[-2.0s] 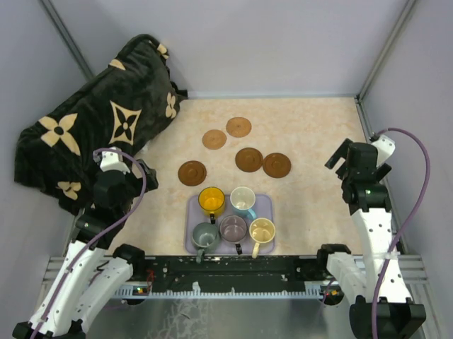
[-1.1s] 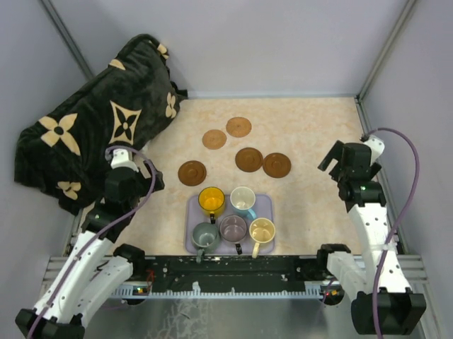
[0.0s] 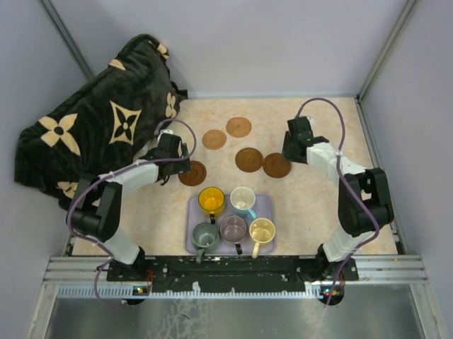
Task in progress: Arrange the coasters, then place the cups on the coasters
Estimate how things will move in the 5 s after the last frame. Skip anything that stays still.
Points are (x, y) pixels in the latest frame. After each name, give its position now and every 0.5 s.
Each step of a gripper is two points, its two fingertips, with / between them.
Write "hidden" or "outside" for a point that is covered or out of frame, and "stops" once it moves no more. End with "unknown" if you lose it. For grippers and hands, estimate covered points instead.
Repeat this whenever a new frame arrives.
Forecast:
dark brown wooden coaster: (192, 173) (193, 172) (199, 166) (201, 164) (201, 164) (201, 164) (201, 164) (200, 158) (183, 154) stops
dark brown wooden coaster: (277, 165) (277, 165) (284, 162) (290, 159) (291, 159) (291, 159) (291, 160) (298, 155) (303, 151) stops
robot's left gripper: (165, 170)/(186, 166) (180, 170)/(182, 170) (178, 161)/(178, 161) (174, 156)/(176, 156) (189, 156)/(189, 156) (198, 159)/(199, 159) (199, 162)/(200, 162) (196, 156)/(197, 156) (179, 151)/(179, 151) (178, 150)/(181, 150) (176, 141)/(180, 140)
robot's right gripper: (286, 158)/(297, 159) (273, 164)/(283, 165) (281, 155)/(290, 157) (292, 152)/(301, 154) (293, 154)/(295, 154) (292, 161)/(293, 161) (293, 159)/(293, 159) (302, 153)/(303, 153) (307, 149)/(307, 149) (307, 144)/(307, 144) (266, 141)/(266, 141)

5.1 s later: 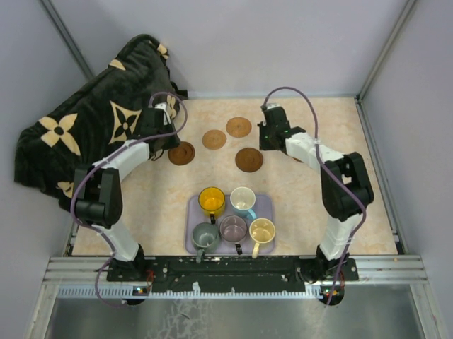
dark brown wooden coaster: (248, 160) (248, 160) (253, 158) (270, 153) (274, 152) stops
light brown woven coaster: (214, 139) (214, 139) (214, 139) (214, 139) (214, 139) (214, 139) (214, 139) (214, 139) (214, 140) (214, 141) (213, 151)
light brown woven coaster: (239, 127) (239, 127) (239, 127) (239, 127) (239, 127) (239, 127) (239, 127) (239, 127) (239, 129) (243, 138) (242, 145)
robot's left gripper: (177, 142)/(180, 142) (178, 146)/(181, 145) (178, 146)/(181, 145) (178, 147)/(181, 146) (178, 145)/(181, 145) (190, 125)/(193, 125) (209, 131)/(213, 132) (213, 132)/(218, 133) (213, 137)/(218, 137) (212, 142)/(217, 142) (211, 151)/(216, 151)
robot's right gripper: (262, 145)/(262, 145) (248, 153)/(248, 153) (253, 157)/(253, 157) (276, 150)/(276, 150) (275, 149)/(275, 149) (262, 117)/(262, 117) (244, 129)/(244, 129) (236, 123)/(239, 123) (234, 128)/(237, 128) (241, 139)/(243, 139) (241, 146)/(242, 145)

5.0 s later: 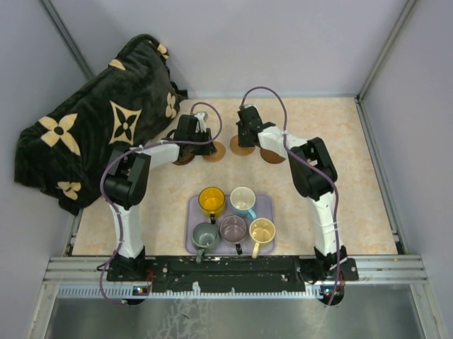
robot's left gripper: (211, 151)/(216, 151) (210, 152)/(215, 152) (210, 152)/(215, 152) (210, 151)/(215, 152) (210, 139)/(215, 140) (202, 138)/(208, 139) (191, 163)/(197, 164) (186, 161)/(192, 162) (185, 168)/(191, 168) stops
robot's right gripper: (240, 146)/(242, 146) (240, 151)/(241, 151) (240, 152)/(242, 152) (239, 149)/(241, 149) (240, 144)/(242, 143) (260, 148)/(264, 148) (286, 157)/(288, 157) (296, 164)/(298, 165) (299, 170)/(301, 170) (302, 165)/(303, 165) (303, 162)/(304, 162)

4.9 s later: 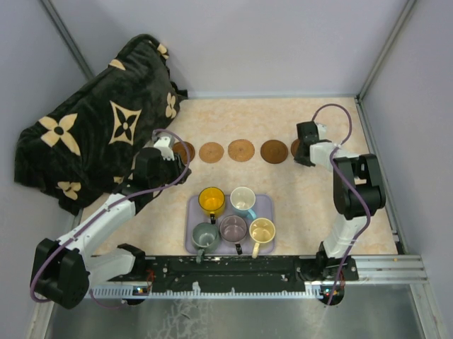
robot's left gripper: (185, 170)/(191, 171) (185, 171)/(191, 172) (182, 170)/(190, 170) (168, 172)/(183, 172) (161, 179)/(183, 179) (161, 187)/(183, 186) (163, 188)/(184, 187) stops
robot's right gripper: (303, 162)/(304, 163) (304, 162)/(305, 162) (310, 166)/(316, 169) (320, 157)/(342, 168) (322, 163)/(348, 175) (286, 180)/(309, 182) (253, 206)/(273, 201) (249, 209)/(263, 204) (250, 212)/(262, 208) (255, 219)/(276, 216) (248, 251)/(274, 243)

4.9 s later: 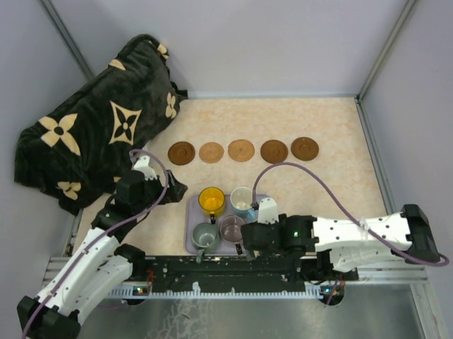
cream mug: hidden (262, 232) (262, 232) (262, 232) hidden hidden hidden hidden hidden (312, 128) (309, 134)
robot's right gripper: (248, 249)/(275, 241) (251, 249)/(275, 245) (266, 252)/(277, 251) (264, 252)/(274, 251) (265, 250)/(268, 250) (275, 240)/(278, 240) (284, 217)/(288, 217) (296, 171)/(300, 172) (311, 146)/(314, 146) (313, 142)/(316, 142) (311, 146)/(314, 146)

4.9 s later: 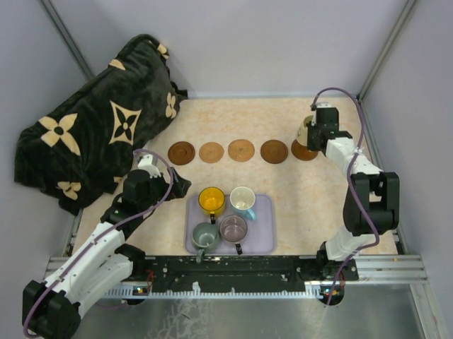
robot's right gripper: (311, 145)/(314, 145) (312, 152)/(314, 152) (308, 151)/(311, 151) (308, 151)/(310, 151) (306, 152)/(309, 152) (306, 153)/(309, 153) (307, 152)/(309, 152) (307, 153)/(309, 153) (305, 152)/(311, 153) (305, 148)/(315, 149) (281, 150)/(301, 151)

